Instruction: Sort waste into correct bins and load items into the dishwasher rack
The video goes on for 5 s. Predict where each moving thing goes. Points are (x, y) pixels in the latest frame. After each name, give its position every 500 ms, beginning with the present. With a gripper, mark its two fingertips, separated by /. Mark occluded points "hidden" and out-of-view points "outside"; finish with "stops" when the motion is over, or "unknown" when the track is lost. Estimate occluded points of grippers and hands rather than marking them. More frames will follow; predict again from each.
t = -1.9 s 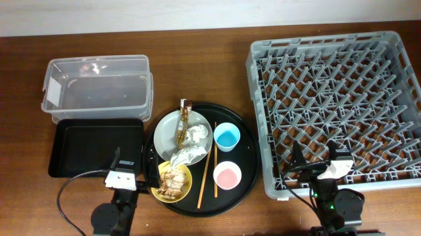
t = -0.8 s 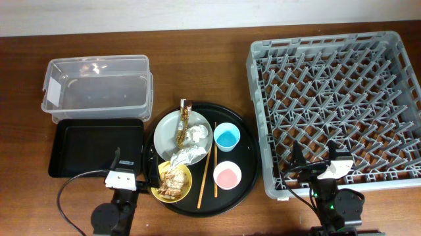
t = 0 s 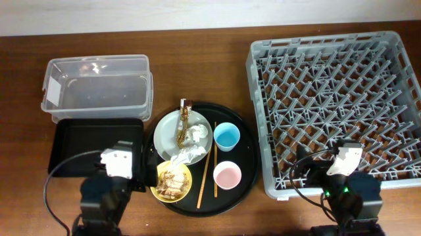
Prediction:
gold wrapper: (184, 123) (184, 123) (182, 124) (133, 101) (110, 97) (109, 100) (109, 100) (109, 104) stops
small crumpled white napkin: (197, 133) (197, 133) (197, 133) (197, 133) (197, 133) (197, 133) hidden (115, 95) hidden hidden (115, 95)
large crumpled white napkin: (186, 156) (186, 156) (185, 156) (185, 155) (185, 155) (185, 154) (185, 154) (185, 155) (160, 123) (136, 91) (133, 91)
robot's left gripper: (120, 147)/(156, 152) (147, 114)/(178, 118) (176, 129)/(187, 131) (156, 89)/(156, 89) (116, 84)/(133, 82) (196, 133)/(199, 134) (103, 73)/(118, 71) (171, 136)/(193, 140) (183, 138)/(183, 138) (112, 76)/(132, 74) (180, 165)/(199, 168)
robot's right gripper: (299, 147)/(333, 149) (298, 154)/(333, 157) stops

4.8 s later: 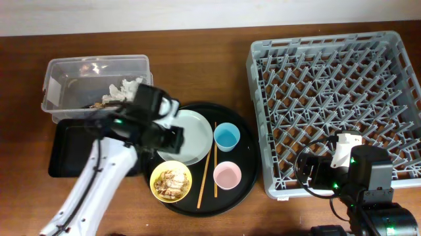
yellow bowl: (171, 182) (171, 182) (170, 179) (166, 174) (129, 137) (111, 128) (120, 126) (146, 126) (172, 126) (183, 127) (184, 127)
tan food scraps: (171, 184) (171, 184) (170, 181) (166, 176) (126, 152) (114, 151) (113, 150) stops
pink cup: (227, 175) (227, 175) (226, 176) (224, 179) (224, 179) (224, 179) (224, 179) (224, 179) (224, 179) (209, 147) (219, 119)
robot's left gripper: (161, 135)/(180, 138) (187, 183)/(201, 184) (187, 177)/(197, 178) (187, 180)/(187, 180) (136, 132)/(136, 132) (100, 119)/(100, 119) (116, 117)/(116, 117) (201, 131)/(201, 131) (187, 133)/(205, 139) (211, 180)/(211, 180) (217, 113)/(217, 113)
robot's right gripper: (298, 155)/(333, 157) (298, 155)/(333, 157) (298, 155)/(333, 157) (298, 155)/(333, 157) (298, 155)/(333, 157) (298, 155)/(333, 157) (298, 155)/(333, 157) (298, 155)/(333, 157) (298, 155)/(333, 157) (298, 155)/(333, 158) (251, 144)/(265, 133)

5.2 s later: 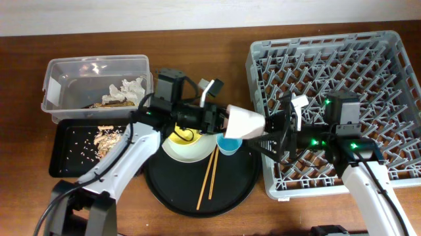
pink cup: (244, 123) (246, 127) (249, 125) (273, 130) (297, 136) (321, 142) stops
blue cup: (229, 140) (229, 140) (229, 140) (229, 140) (229, 140) (229, 140) (228, 141) (226, 120) (237, 113) (243, 117) (270, 116)
robot's left gripper: (240, 125)/(240, 125) (244, 132)/(244, 132) (220, 126)/(225, 124) (131, 135)/(143, 133) (129, 135)/(144, 133) (128, 135)/(145, 133) (196, 121)/(212, 124) (221, 138)/(221, 138) (231, 111)/(231, 111) (236, 117)/(236, 117) (222, 118)/(230, 117)
robot's right gripper: (249, 142)/(255, 125) (251, 140)/(251, 126) (251, 134)/(257, 127) (305, 130)/(323, 130) (328, 142)/(345, 146) (320, 142)/(343, 149) (317, 134)/(342, 141) (312, 133)/(341, 140) (252, 131)/(262, 122) (244, 131)/(244, 118) (258, 132)/(266, 125)

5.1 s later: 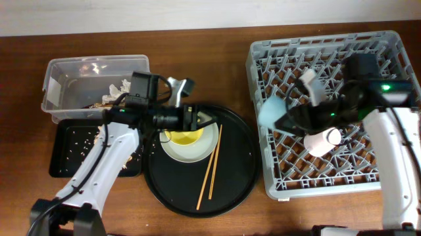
yellow bowl: (184, 127) (184, 127) (184, 127) (184, 127) (184, 127) (184, 127) (180, 131) (177, 136) stops
blue cup: (277, 115) (354, 131) (362, 144) (360, 147) stops
wooden chopstick: (216, 162) (216, 162) (216, 162) (216, 162) (216, 162) (216, 162) (219, 161) (234, 154) (272, 136) stops
wooden chopstick: (207, 174) (207, 174) (207, 174) (207, 174) (207, 174) (207, 174) (209, 174) (211, 176) (211, 176) (211, 176) (216, 173)
pale grey plate: (189, 134) (189, 134) (189, 134) (189, 134) (189, 134) (189, 134) (185, 138) (184, 142) stops
robot's left gripper: (206, 120)/(217, 118) (185, 126)/(200, 125) (184, 126)/(199, 125) (159, 142)/(178, 140) (112, 154)/(141, 141) (112, 154)/(142, 140) (112, 154)/(142, 140) (112, 154)/(142, 140) (112, 154)/(142, 141) (111, 154)/(142, 140) (92, 164)/(126, 152)
robot's right gripper: (277, 125)/(289, 122) (355, 128)/(374, 137) (355, 143)/(373, 151) (332, 132)/(363, 147) (231, 155)/(259, 150) (208, 176)/(233, 173) (219, 176)/(226, 175) (236, 168)/(237, 168) (271, 149)/(276, 148) (222, 153)/(241, 146) (212, 179)/(222, 177)

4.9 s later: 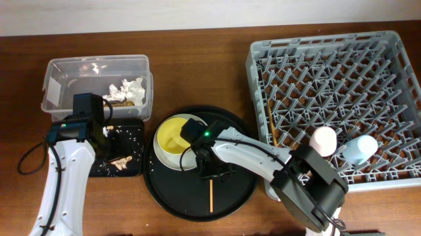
yellow bowl: (177, 136) (175, 140) (175, 140) (175, 140) (227, 107) (303, 71) (323, 59) (315, 60) stops
wooden chopstick: (211, 176) (234, 165) (276, 149) stops
pale grey plate: (184, 142) (182, 146) (182, 146) (182, 146) (188, 146) (191, 146) (191, 146) (191, 146) (191, 146) (219, 115) hidden
robot's right gripper: (208, 178)/(221, 175) (233, 168)/(234, 168) (272, 146)/(285, 144) (187, 144)/(202, 140) (226, 137)/(226, 137) (362, 49)/(362, 49) (336, 57)/(336, 57) (302, 74)/(324, 69) (209, 154)/(227, 151) (239, 138)/(239, 138) (335, 82)/(335, 82)

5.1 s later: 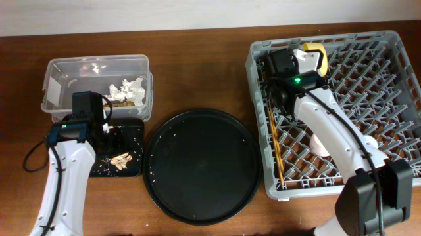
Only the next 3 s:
robot's left gripper: (97, 158)/(130, 145) (122, 142)/(152, 134) (124, 165)/(157, 165) (124, 165)/(157, 165) (124, 165)/(157, 166) (114, 162)/(151, 165) (119, 148)/(155, 152)
robot's right gripper: (323, 87)/(323, 87) (288, 122)/(321, 123) (295, 154)/(330, 150) (301, 149)/(340, 142) (293, 143)/(328, 140) stops

